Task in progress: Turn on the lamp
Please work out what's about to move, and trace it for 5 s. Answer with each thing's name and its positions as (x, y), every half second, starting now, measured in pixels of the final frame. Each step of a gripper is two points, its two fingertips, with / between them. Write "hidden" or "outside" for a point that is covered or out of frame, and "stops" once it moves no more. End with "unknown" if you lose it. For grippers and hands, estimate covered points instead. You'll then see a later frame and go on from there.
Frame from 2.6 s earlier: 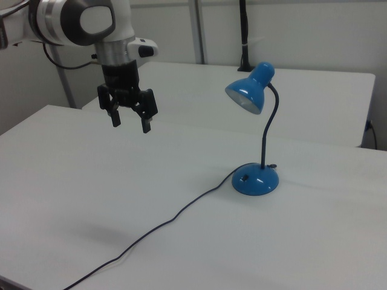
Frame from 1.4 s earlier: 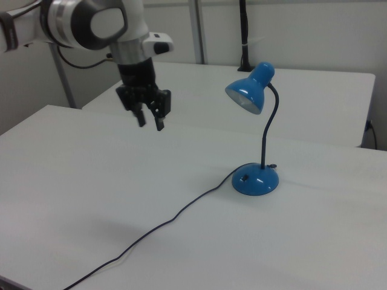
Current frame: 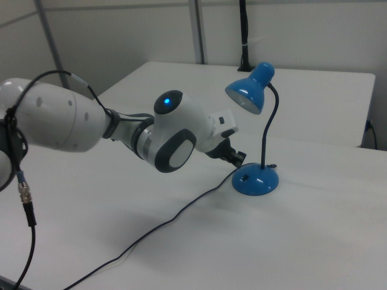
gripper: (240, 165)/(240, 165) (249, 170)/(248, 170) (250, 170)/(250, 170) (249, 173)/(249, 173) (249, 177)/(249, 177) (251, 175)/(251, 174) (254, 172)/(253, 172) (254, 171)/(254, 170) (254, 168)/(254, 168) (255, 164)/(255, 164) (255, 160)/(254, 160)

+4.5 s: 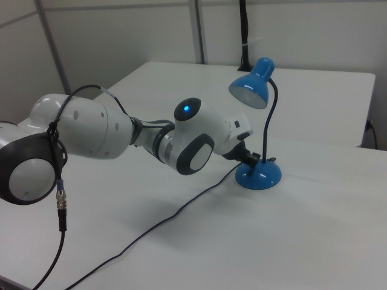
gripper: (255, 165)/(255, 165) (255, 160)/(255, 160) (253, 166)/(253, 166) (252, 168)/(252, 168) (252, 170)/(252, 170) (253, 170)/(253, 169) (255, 168)/(255, 168) (236, 158)/(236, 158) (164, 147)/(163, 147) (153, 134)/(139, 130) (157, 127)/(132, 120)

